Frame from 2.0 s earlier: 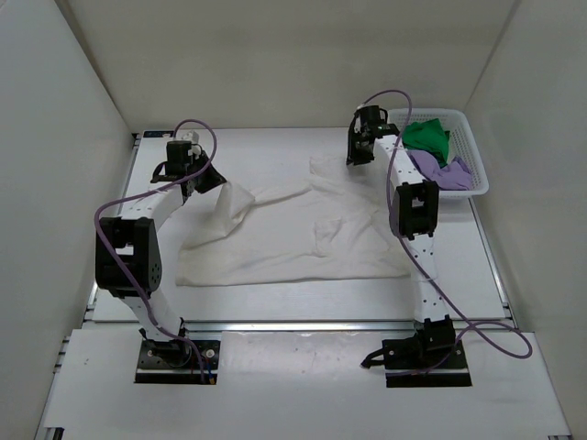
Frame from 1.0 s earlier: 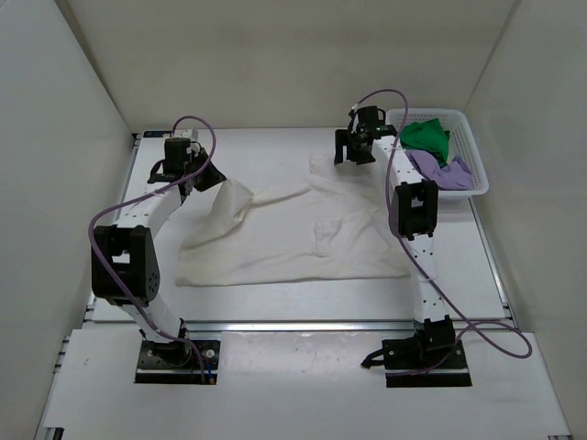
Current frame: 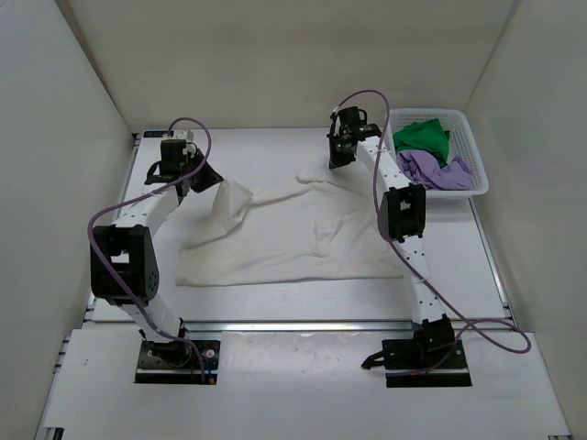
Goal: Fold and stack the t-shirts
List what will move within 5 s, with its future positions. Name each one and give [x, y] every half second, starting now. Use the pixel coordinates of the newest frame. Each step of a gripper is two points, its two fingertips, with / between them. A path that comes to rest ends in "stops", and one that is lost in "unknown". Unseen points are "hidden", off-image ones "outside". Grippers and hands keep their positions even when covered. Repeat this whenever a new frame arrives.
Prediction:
robot's left gripper: [222, 178]/[222, 178] [226, 179]/[226, 179] [229, 180]/[229, 180] [231, 181]/[231, 181] [229, 175]/[229, 175] [230, 175]/[230, 175] [230, 177]/[230, 177] [232, 177]/[232, 177] [233, 173]/[233, 173] [241, 190]/[241, 190] [243, 204]/[243, 204]
robot's right gripper: [331, 165]/[331, 165] [347, 151]/[347, 151] [347, 162]/[364, 163] [341, 160]/[344, 160] [345, 126]/[345, 126] [359, 176]/[360, 177] [347, 162]/[360, 162] [357, 158]/[369, 160] [352, 145]/[360, 146] [356, 180]/[369, 184] [356, 165]/[362, 172]

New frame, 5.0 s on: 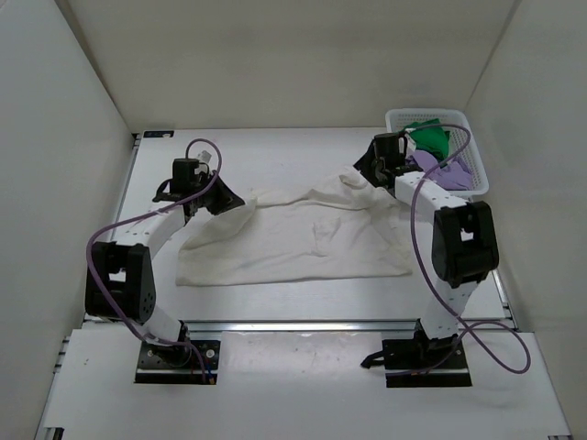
robot's left gripper: [243, 202]/[243, 202] [242, 210]/[242, 210] [244, 211]/[244, 211] [242, 214]/[242, 214] [243, 214]/[243, 214] [243, 213]/[243, 213] [248, 214]/[248, 214] [256, 211]/[256, 211] stops
robot's right gripper: [357, 166]/[364, 172] [361, 164]/[365, 172] [376, 157]/[381, 165] [375, 161]/[379, 167] [374, 163]/[379, 169] [373, 149]/[378, 155] [364, 143]/[370, 146] [377, 178]/[384, 182] [362, 171]/[366, 175] [371, 168]/[374, 173] [370, 171]/[373, 176]

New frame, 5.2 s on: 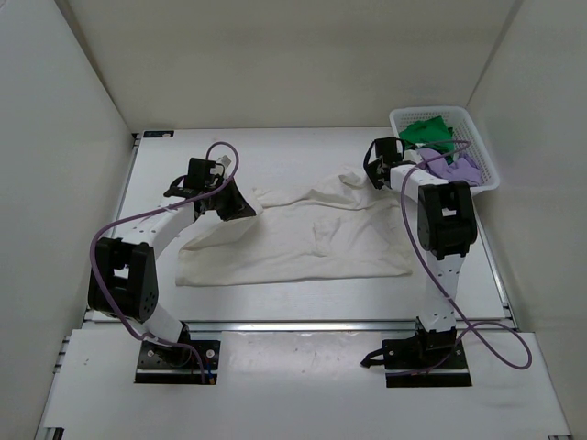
white t-shirt: [304, 236] [304, 235] [304, 235] [304, 235] [304, 235] [304, 235] [304, 235] [303, 234] [299, 233] [292, 230] [290, 231]
robot's left gripper: [255, 213]/[255, 213] [256, 213]/[256, 213] [255, 214]/[255, 214] [255, 214]/[255, 214] [253, 213]/[253, 213] [253, 213]/[253, 213] [250, 213]/[250, 213] [230, 201]/[230, 201] [208, 186]/[208, 186] [196, 170]/[196, 170] [191, 184]/[191, 184]
robot's right gripper: [370, 172]/[373, 177] [371, 171]/[373, 175] [370, 163]/[372, 167] [368, 162]/[370, 166] [366, 161]/[367, 165] [364, 161]/[366, 165] [364, 165]/[364, 165] [372, 148]/[372, 148] [370, 150]/[370, 150] [368, 169]/[368, 169] [373, 203]/[373, 203]

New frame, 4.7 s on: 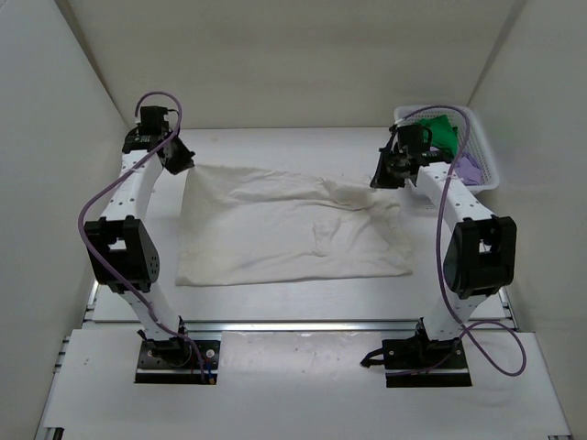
robot's left gripper: [191, 164]/[191, 164] [191, 185]/[191, 185] [203, 188]/[203, 188] [211, 194]/[211, 194] [212, 194]/[212, 194] [212, 194]/[212, 194] [212, 194]/[212, 194] [216, 194]/[216, 194] [216, 194]/[216, 194] [216, 194]/[216, 194] [211, 175]/[211, 175]
robot's right gripper: [372, 184]/[372, 184] [371, 209]/[378, 210] [363, 190]/[369, 191] [354, 189]/[361, 191] [347, 193]/[349, 194] [339, 197]/[341, 197] [359, 209]/[361, 209] [357, 238]/[363, 241] [354, 235]/[359, 238] [356, 230]/[356, 230] [376, 142]/[376, 142]

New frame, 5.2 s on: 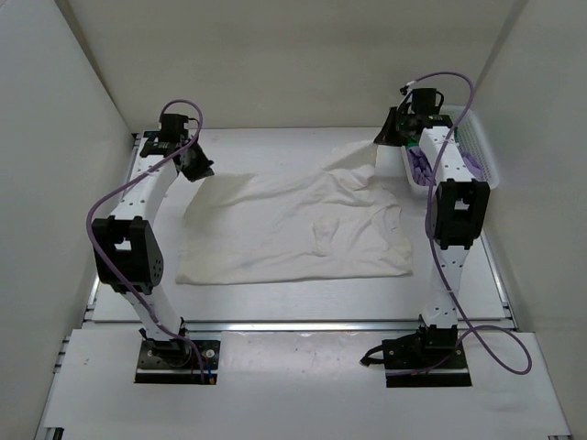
white t-shirt: [297, 224] [294, 229] [294, 234] [295, 240] stops
robot's left gripper: [211, 172]/[211, 172] [201, 193]/[201, 193] [189, 185]/[189, 185] [184, 198]/[184, 198] [186, 210]/[186, 210] [185, 223]/[185, 223] [170, 219]/[176, 213] [218, 202]/[218, 202] [209, 215]/[209, 215] stops
robot's right gripper: [377, 140]/[377, 140] [385, 171]/[385, 171] [393, 194]/[393, 194] [400, 216]/[400, 216] [403, 230]/[403, 230] [398, 254]/[398, 254] [396, 249]/[398, 250] [360, 219]/[363, 219] [349, 222]/[354, 223] [355, 225]/[355, 225] [350, 231]/[350, 231]

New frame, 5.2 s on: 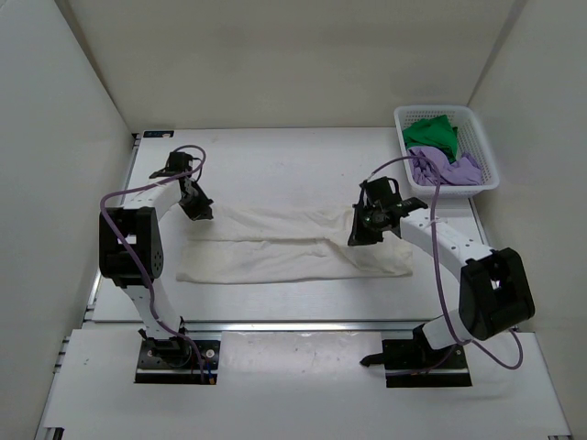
robot's left gripper: [211, 217]/[211, 217] [207, 215]/[207, 215] [203, 201]/[207, 198] [194, 211]/[205, 203] [194, 204]/[199, 200] [199, 202]/[199, 202] [197, 203]/[206, 196] [206, 198]/[206, 198] [188, 207]/[201, 196] [197, 206]/[201, 203] [191, 194]/[191, 194]
robot's right gripper: [349, 243]/[349, 243] [341, 250]/[344, 251] [381, 208]/[385, 209] [385, 217]/[390, 220] [387, 215]/[391, 218] [393, 217]/[393, 217] [385, 208]/[390, 211] [385, 203]/[385, 203] [391, 209]/[391, 209] [396, 217]/[396, 217] [397, 218]/[397, 218]

